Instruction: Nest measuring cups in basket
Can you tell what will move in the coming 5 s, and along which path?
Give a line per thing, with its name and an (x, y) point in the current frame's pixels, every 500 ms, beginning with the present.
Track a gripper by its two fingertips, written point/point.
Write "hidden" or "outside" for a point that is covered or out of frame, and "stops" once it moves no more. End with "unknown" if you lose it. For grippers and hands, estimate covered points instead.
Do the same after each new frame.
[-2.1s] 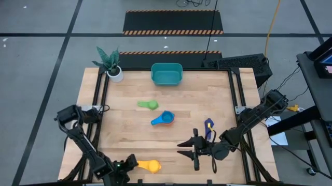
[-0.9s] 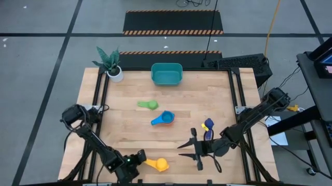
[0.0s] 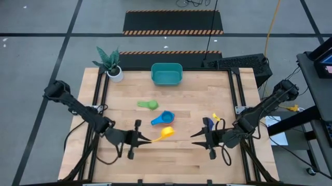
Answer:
yellow measuring cup: (165, 133) (167, 122) (167, 117) (164, 115) (163, 114) (163, 116) (164, 117) stops
robot's left gripper: (152, 142)/(152, 142) (156, 131)/(156, 131) (156, 125)/(156, 125) (154, 123)/(154, 124) (153, 125)/(153, 125) (154, 127)/(154, 127) (155, 125)/(155, 126) (154, 118)/(155, 123) (155, 117)/(157, 127) (152, 114)/(157, 126) (156, 116)/(160, 129)
robot's right gripper: (192, 143)/(191, 137) (193, 141)/(192, 136) (195, 137)/(194, 132) stops

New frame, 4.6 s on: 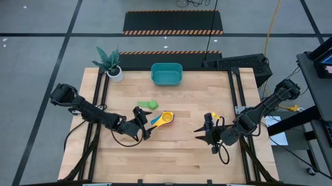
robot's left gripper: (152, 113)/(157, 126) (156, 116)/(160, 129) (157, 115)/(161, 127) (157, 115)/(162, 128) (158, 117)/(163, 130) (158, 116)/(163, 129) (159, 118)/(164, 131) (158, 115)/(163, 128) (161, 117)/(164, 130) (160, 114)/(158, 127) (162, 111)/(159, 124)

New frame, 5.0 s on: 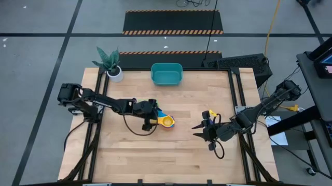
light blue measuring cup: (165, 119) (166, 121) (167, 123) (167, 126) stops
robot's left gripper: (162, 111)/(159, 124) (162, 113)/(158, 125) (162, 117)/(160, 123) (161, 121)/(160, 128) (160, 125)/(159, 132) (160, 125)/(160, 131) (153, 115)/(153, 126) (140, 99)/(140, 105) (137, 100)/(135, 106) (140, 99)/(138, 103) (143, 102)/(142, 102)

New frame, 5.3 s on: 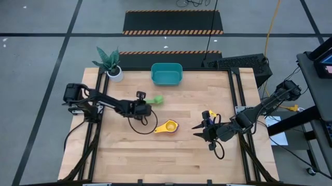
green measuring cup: (155, 100) (160, 110) (164, 118) (164, 121) (165, 124) (164, 128) (164, 129) (165, 126) (167, 126) stops
robot's left gripper: (145, 102)/(145, 102) (151, 108)/(151, 108) (155, 128)/(155, 128) (156, 134)/(156, 134) (155, 134)/(155, 134) (153, 136)/(153, 136) (154, 138)/(154, 138) (154, 132)/(154, 132) (157, 132)/(157, 132) (156, 133)/(156, 133) (158, 127)/(157, 130)
robot's right gripper: (193, 134)/(192, 129) (191, 127)/(191, 122) stops

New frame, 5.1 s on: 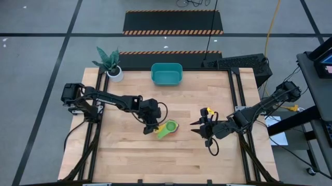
robot's left gripper: (158, 126)/(158, 129) (161, 135)/(159, 143) (165, 143)/(165, 146) (163, 139)/(164, 141) (162, 133)/(162, 136) (160, 131)/(161, 134) (157, 121)/(160, 131) (157, 121)/(160, 132) (158, 126)/(159, 132) stops

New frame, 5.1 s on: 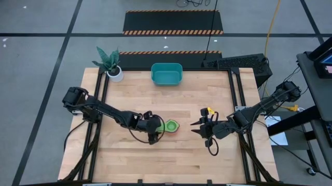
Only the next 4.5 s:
robot's left gripper: (159, 125)/(161, 133) (158, 116)/(159, 124) (162, 115)/(163, 122) (165, 124)/(165, 130) (162, 131)/(161, 137) stops
robot's right gripper: (191, 130)/(191, 125) (196, 132)/(196, 127) (202, 154)/(203, 149) (203, 157)/(204, 153) (211, 144)/(212, 140) (209, 141)/(209, 136) (209, 140)/(210, 136) (208, 137)/(209, 133) (207, 135)/(207, 131) (206, 133)/(206, 132)

